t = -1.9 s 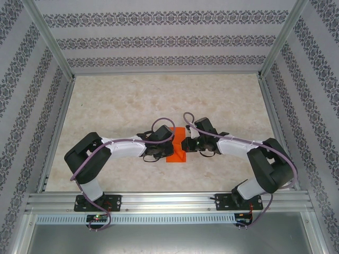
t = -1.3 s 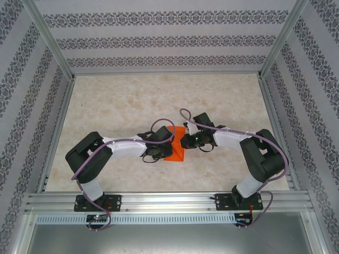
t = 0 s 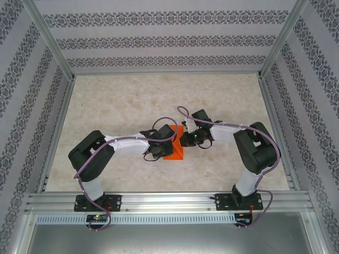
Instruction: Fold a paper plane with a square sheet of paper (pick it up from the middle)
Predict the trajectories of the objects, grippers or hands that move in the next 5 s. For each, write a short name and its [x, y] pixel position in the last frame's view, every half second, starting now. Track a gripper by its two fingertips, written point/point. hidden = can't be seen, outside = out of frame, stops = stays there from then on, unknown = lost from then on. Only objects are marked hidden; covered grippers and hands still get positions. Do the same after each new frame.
robot's left gripper: [167, 153]/[168, 152] [167, 153]/[168, 152] [167, 149]/[170, 148] [173, 142]/[175, 141] [173, 143]/[175, 142] [172, 145]/[174, 144] stops
robot's right gripper: [180, 144]/[180, 144] [180, 144]/[180, 144] [179, 144]/[179, 144] [179, 144]/[179, 144] [179, 144]/[179, 144] [178, 144]/[180, 144] [181, 141]/[181, 141] [178, 151]/[178, 151] [177, 151]/[177, 151] [178, 155]/[178, 155] [178, 154]/[179, 154]

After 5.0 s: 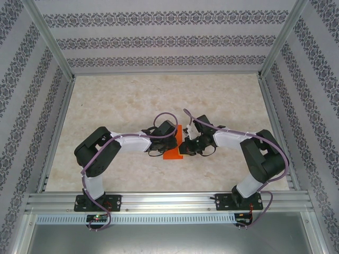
robot's left gripper: [172, 145]/[174, 144] [172, 145]/[174, 144] [173, 145]/[175, 145] [174, 146]/[176, 145] [175, 146]/[176, 145] [175, 145]/[176, 145] [179, 146]/[181, 146] [177, 148]/[178, 148] [173, 145]/[174, 145] [164, 139]/[164, 139] [169, 141]/[170, 141]
robot's right gripper: [178, 154]/[179, 154] [180, 156]/[180, 156] [182, 156]/[183, 157] [186, 158]/[187, 158] [184, 150]/[184, 150] [181, 156]/[182, 157] [181, 156]/[181, 156] [181, 157]/[181, 157] [181, 157]/[181, 157] [181, 157]/[181, 157] [179, 150]/[179, 150]

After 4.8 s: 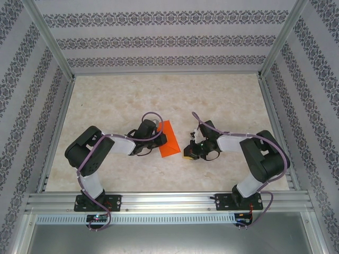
orange folded paper: [166, 139] [168, 140] [169, 140] [169, 140] [172, 146] stops
robot's left gripper: [166, 140]/[166, 140] [169, 142]/[170, 142] [165, 141]/[166, 141] [158, 138]/[158, 138] [158, 131]/[159, 130] [166, 142]/[166, 142] [169, 147]/[169, 147] stops
robot's right gripper: [183, 156]/[183, 156] [174, 147]/[174, 147] [174, 149]/[174, 149] [174, 149]/[174, 149] [174, 157]/[175, 157] [173, 149]/[173, 150] [172, 154]/[172, 154] [171, 153]/[172, 153] [174, 155]/[174, 155] [183, 160]/[183, 160] [180, 151]/[180, 151]

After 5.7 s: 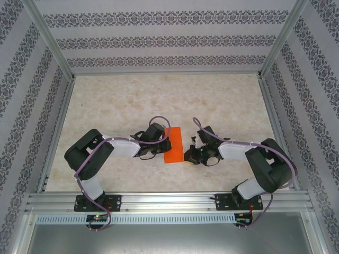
robot's left gripper: [169, 147]/[169, 147] [170, 146]/[170, 146] [172, 145]/[174, 144] [171, 148]/[172, 148] [169, 147]/[169, 147] [164, 144]/[165, 144] [156, 141]/[157, 141] [169, 136]/[171, 136] [168, 143]/[169, 143] stops
robot's right gripper: [183, 161]/[184, 161] [177, 149]/[178, 149] [178, 155]/[178, 155] [178, 155]/[178, 155] [178, 155]/[178, 155] [178, 155]/[178, 155] [178, 154]/[179, 155] [184, 146]/[189, 149] [182, 149]/[187, 152] [179, 148]/[184, 151] [177, 148]/[181, 150]

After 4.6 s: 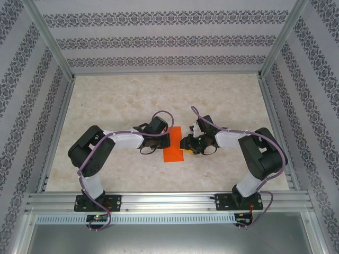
orange folded paper: [173, 144] [173, 144] [172, 144] [186, 138] [204, 132] [191, 139] [177, 147] stops
robot's left gripper: [167, 144]/[168, 144] [167, 144]/[168, 144] [165, 145]/[167, 144] [145, 127]/[152, 125] [130, 133]/[140, 129] [122, 135]/[132, 131] [123, 136]/[133, 132] [161, 139]/[165, 138] [165, 143]/[169, 143] stops
robot's right gripper: [179, 149]/[183, 151] [177, 147]/[181, 150] [176, 146]/[178, 147] [181, 143]/[181, 143] [214, 137]/[214, 137] [194, 148]/[195, 148] [169, 146]/[176, 146] [186, 147]/[192, 150] [183, 148]/[188, 150] [182, 151]/[187, 154] [179, 150]/[184, 152]

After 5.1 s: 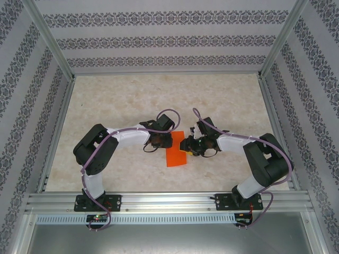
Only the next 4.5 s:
robot's left gripper: [166, 145]/[169, 145] [166, 144]/[175, 146] [174, 163]/[184, 171] [176, 161]/[180, 164] [177, 161]/[177, 161] [173, 163]/[173, 163] [170, 162]/[171, 162] [166, 157]/[167, 157] [163, 155]/[163, 155] [163, 154]/[163, 154]
robot's right gripper: [179, 150]/[184, 152] [182, 151]/[182, 151] [181, 150]/[182, 151] [181, 151]/[182, 151] [184, 147]/[187, 149] [178, 139]/[179, 139] [175, 145]/[176, 145] stops

